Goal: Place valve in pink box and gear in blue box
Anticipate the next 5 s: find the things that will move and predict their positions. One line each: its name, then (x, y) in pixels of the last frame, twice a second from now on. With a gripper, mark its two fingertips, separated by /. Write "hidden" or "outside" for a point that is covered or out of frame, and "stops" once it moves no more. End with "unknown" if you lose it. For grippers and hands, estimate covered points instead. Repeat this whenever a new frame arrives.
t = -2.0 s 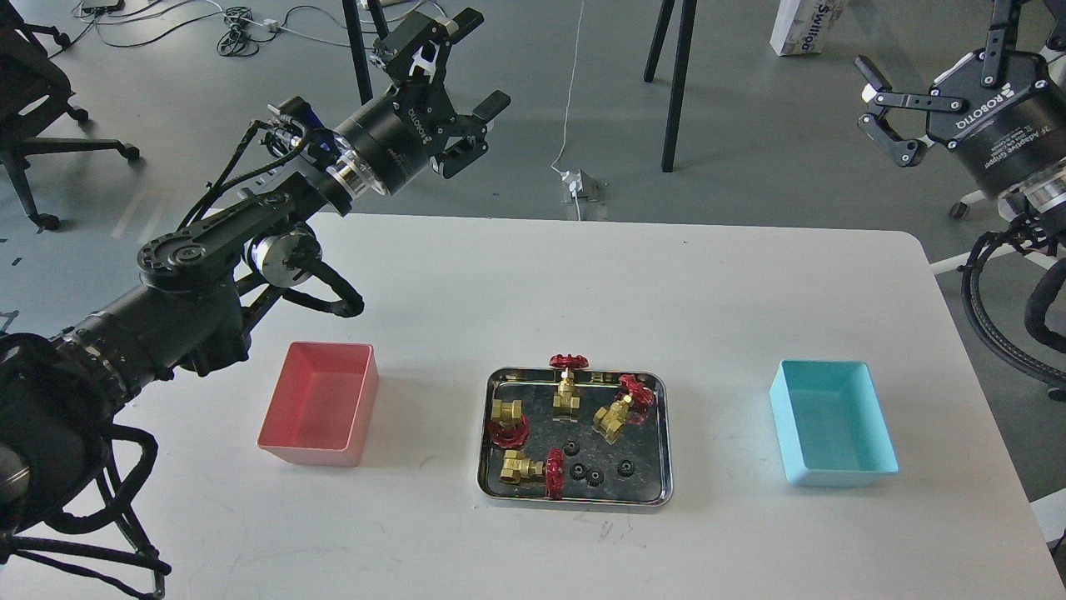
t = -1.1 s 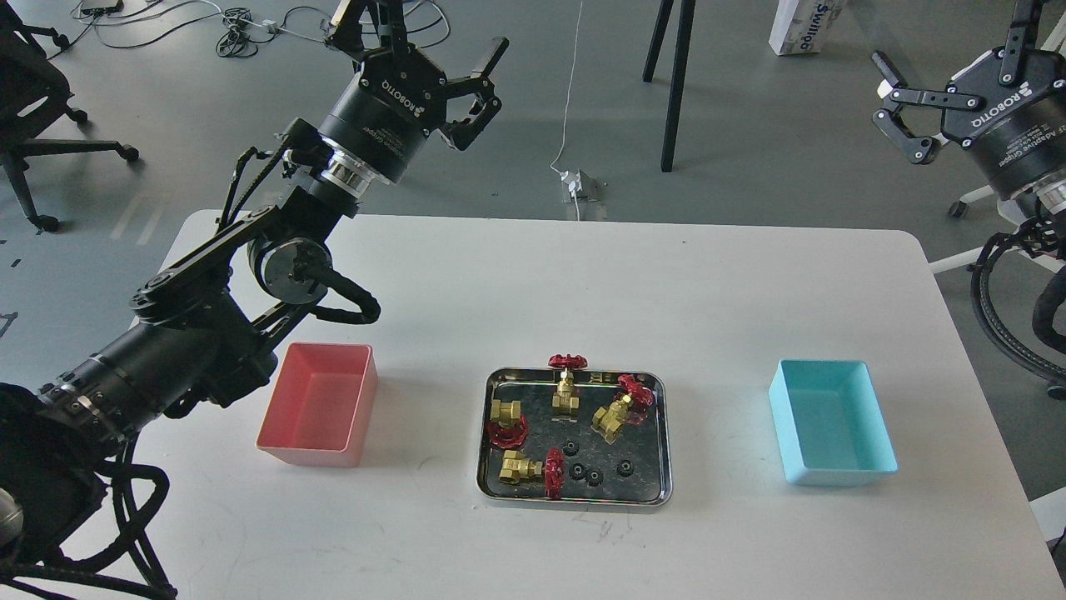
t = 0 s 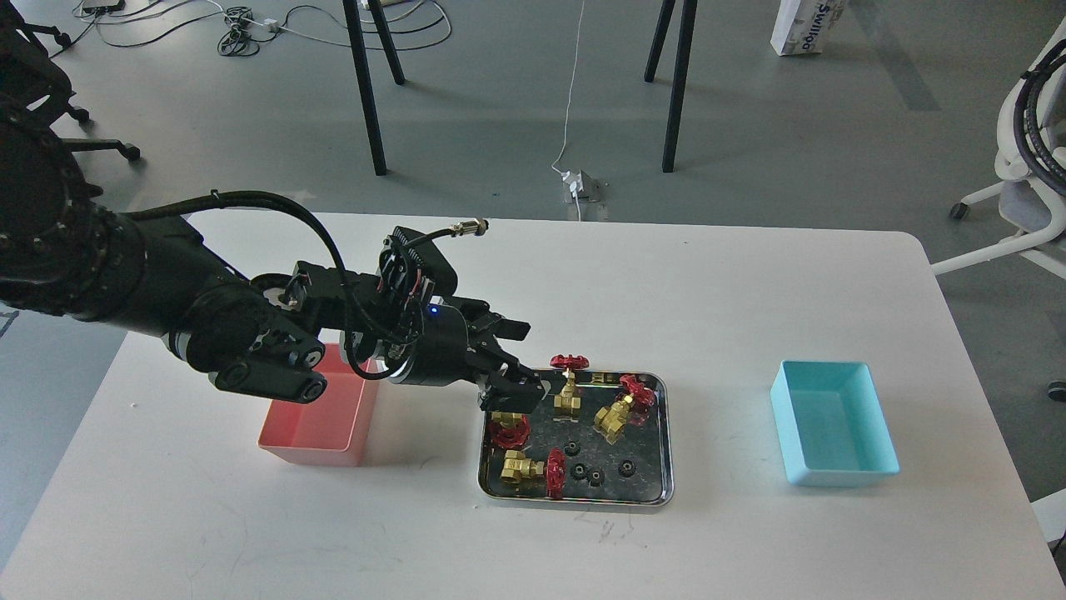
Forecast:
brass valve with red handwheel: (508, 423) (508, 423) (508, 423) (512, 423) (516, 420) (511, 392) (478, 334) (359, 335) (325, 375) (327, 385) (328, 386)
robot's left gripper: (545, 386)/(509, 340) (536, 413)/(506, 368) (519, 429)/(492, 388) (514, 429)/(498, 403) (510, 425)/(503, 414) (513, 402)/(506, 392) (473, 326)/(465, 318) (354, 349)/(346, 341) (316, 380)/(307, 372) (320, 393)/(311, 385) (323, 390)/(309, 378)

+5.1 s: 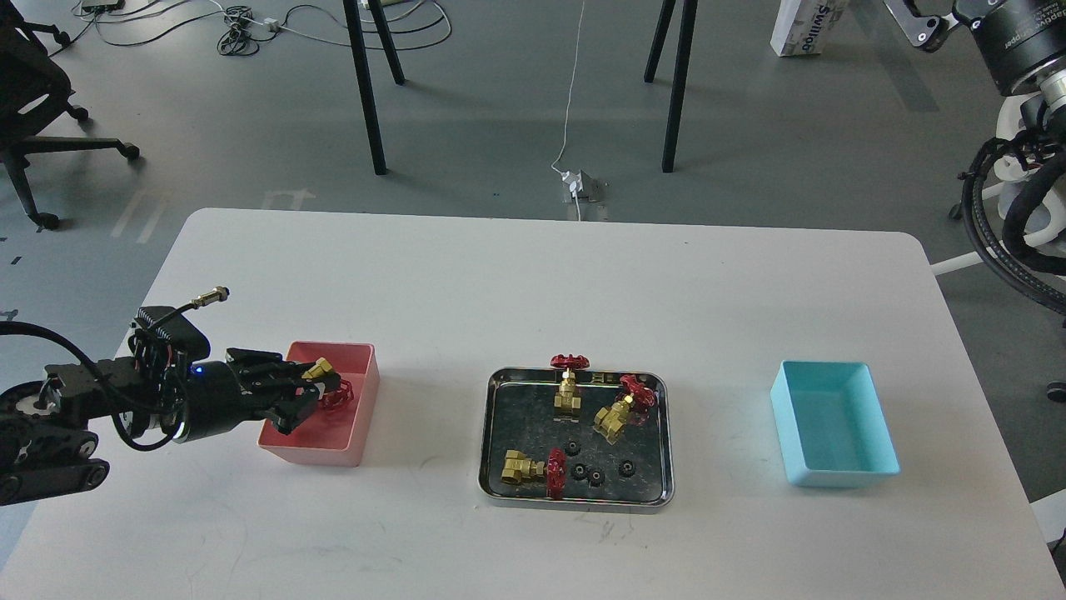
brass valve with red handwheel: (328, 387) (329, 427) stops
robot's left gripper: (324, 393)/(310, 381) (332, 397)/(307, 376) (398, 161)/(374, 181) (478, 1)/(508, 78) outside/(541, 31) outside/(552, 40) outside/(554, 44) outside/(559, 59) outside/(557, 64) outside/(552, 72) (504, 1)/(551, 78)
robot's right gripper: outside outside outside (721, 155)/(769, 173) (678, 443)/(712, 387) (643, 485)/(653, 444) (653, 483)/(659, 453) (650, 478)/(657, 449) (633, 482)/(640, 453) (627, 482)/(634, 453) (620, 480)/(627, 453)

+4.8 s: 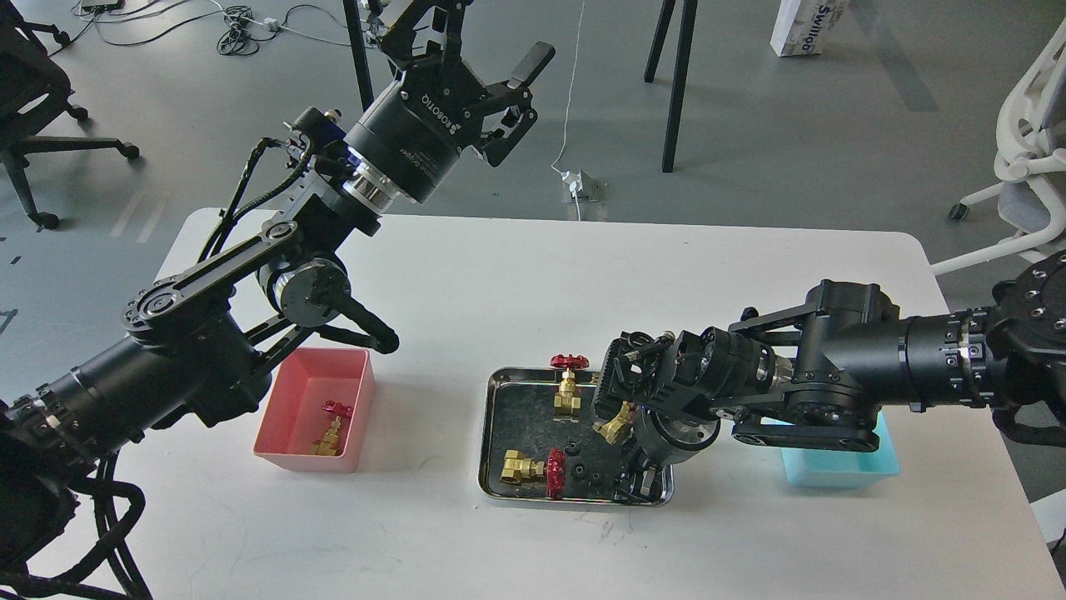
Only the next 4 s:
robot's left gripper: (505, 0)/(552, 77) (506, 2)/(552, 78) (505, 8)/(551, 84) (504, 12)/(551, 87) (515, 16)/(561, 91) (529, 44)/(577, 117) (530, 55)/(577, 126) (527, 58)/(575, 129) (505, 14)/(547, 89)
robot's right gripper: (622, 479)/(629, 451) (619, 481)/(624, 460) (625, 480)/(628, 470) (615, 459)/(618, 450) (650, 299)/(656, 294) (878, 373)/(887, 371) (830, 400)/(849, 398) (826, 394)/(869, 392) (828, 68)/(807, 146)

